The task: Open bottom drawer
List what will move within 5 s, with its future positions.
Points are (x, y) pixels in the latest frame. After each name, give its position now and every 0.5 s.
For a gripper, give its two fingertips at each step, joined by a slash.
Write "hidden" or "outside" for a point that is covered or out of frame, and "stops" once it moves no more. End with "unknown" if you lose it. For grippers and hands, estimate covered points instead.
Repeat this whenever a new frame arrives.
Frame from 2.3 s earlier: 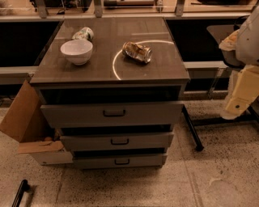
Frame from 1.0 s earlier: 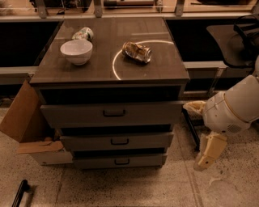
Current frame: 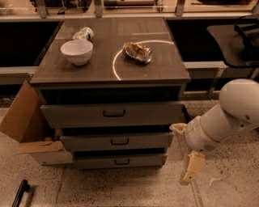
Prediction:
robot gripper with yellow fingers: (170, 127)/(183, 183) (160, 144)/(171, 195) (152, 156)/(160, 203) (151, 159)/(158, 204) (150, 162)/(156, 204) (148, 165)/(152, 203) (146, 165)/(149, 202) (146, 162)/(150, 198) (145, 159)/(149, 194) (144, 156)/(149, 189) (142, 153)/(147, 185)

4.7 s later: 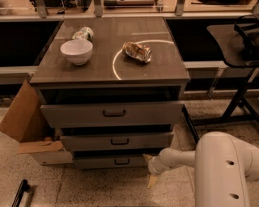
gray drawer with black handle: (120, 160) (120, 160) (120, 160) (120, 161) (120, 162) (120, 165) (120, 172) (120, 175) stops
robot gripper with yellow fingers: (143, 155)/(149, 188) (142, 152)/(147, 184) (141, 151)/(146, 182) (141, 152)/(144, 180) (141, 154)/(143, 177) (142, 161)/(143, 178) (144, 177)/(144, 186) (144, 183)/(144, 192) stops

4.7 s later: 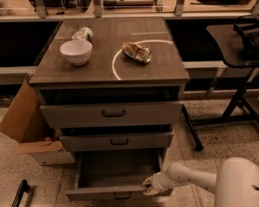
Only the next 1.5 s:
robot gripper with yellow fingers: (142, 185)/(143, 193) (142, 185)/(143, 193) (142, 185)/(143, 193) (144, 173)/(149, 202)

